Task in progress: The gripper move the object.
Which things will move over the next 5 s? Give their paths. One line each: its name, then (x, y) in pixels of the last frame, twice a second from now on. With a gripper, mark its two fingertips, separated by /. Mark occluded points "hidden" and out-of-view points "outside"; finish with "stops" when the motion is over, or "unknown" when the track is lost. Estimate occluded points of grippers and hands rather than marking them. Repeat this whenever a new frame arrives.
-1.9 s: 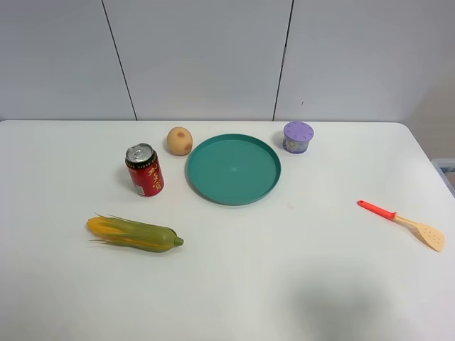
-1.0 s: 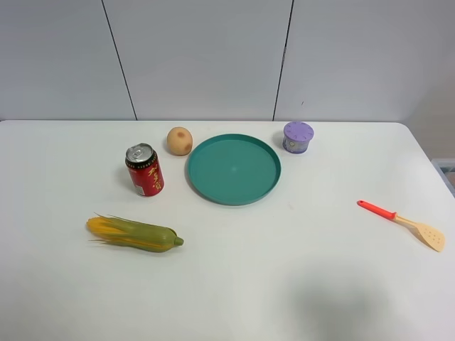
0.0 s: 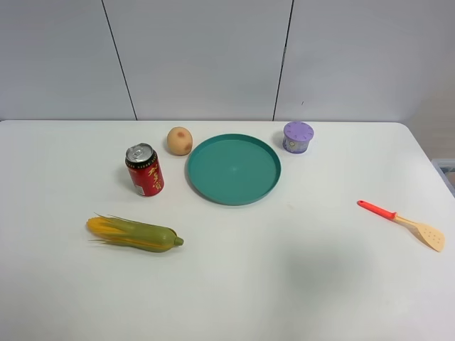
black robot gripper: outside outside (434, 207)/(454, 212) (413, 178)/(435, 188) (398, 186)/(416, 193) (387, 205)/(403, 208) (386, 215)/(401, 216) (388, 211)/(402, 213) (390, 207)/(404, 210) (392, 222)/(407, 224) (399, 234)/(414, 233)

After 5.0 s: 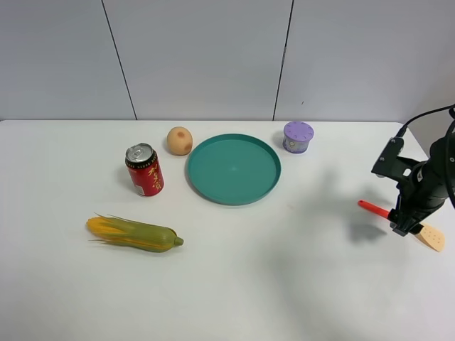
spatula with red handle: (403, 224) (403, 224) (403, 224) (403, 224) (403, 224) (403, 224) (399, 229) (412, 227) (386, 193) (325, 157) (266, 121)
black robot gripper: (400, 234)/(415, 233) (387, 230)/(402, 231) (384, 236)/(399, 236) (391, 239)/(407, 241) (389, 238)/(405, 240) (381, 230)/(395, 229) (385, 224)/(395, 222) (400, 220)/(409, 217) (379, 199)/(392, 192) (332, 171)/(344, 163) (259, 121)/(269, 116)

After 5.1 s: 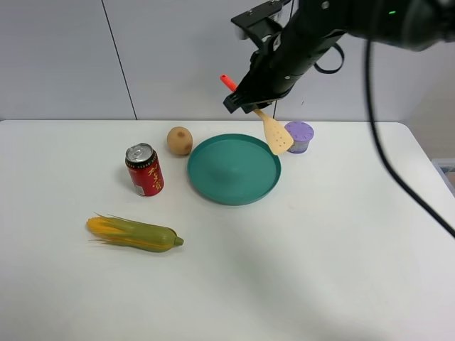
spatula with red handle: (257, 115) (243, 146) (235, 166) (237, 170) (239, 174) stops
black robot gripper: (247, 112)/(257, 107) (233, 144)/(242, 138) (225, 165)/(233, 158) (222, 169)/(239, 156) (218, 154)/(254, 133) (227, 104)/(273, 85) (275, 61)/(334, 43) (361, 33)/(433, 16) outside outside outside

